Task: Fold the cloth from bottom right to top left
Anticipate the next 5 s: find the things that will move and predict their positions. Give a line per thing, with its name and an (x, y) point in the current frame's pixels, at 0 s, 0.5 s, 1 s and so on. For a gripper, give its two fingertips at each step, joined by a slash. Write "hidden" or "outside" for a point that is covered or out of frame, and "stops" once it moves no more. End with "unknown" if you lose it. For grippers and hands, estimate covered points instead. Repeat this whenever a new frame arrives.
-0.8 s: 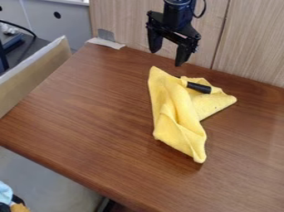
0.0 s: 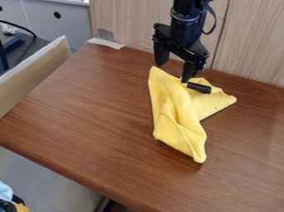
yellow cloth: (183, 111) (183, 111) (183, 111) (184, 112) (184, 112) (185, 111) (184, 105) (176, 100) (169, 94) (161, 88) (155, 87)
black robot gripper: (159, 66)/(184, 82) (179, 96)/(202, 122) (185, 131)/(206, 162) (185, 145)/(201, 172) (188, 152)/(199, 173) (195, 149)/(202, 161) (197, 130)/(201, 137) (166, 114)/(171, 119) (136, 98)/(141, 102) (106, 82)/(111, 84) (90, 86)/(96, 89)

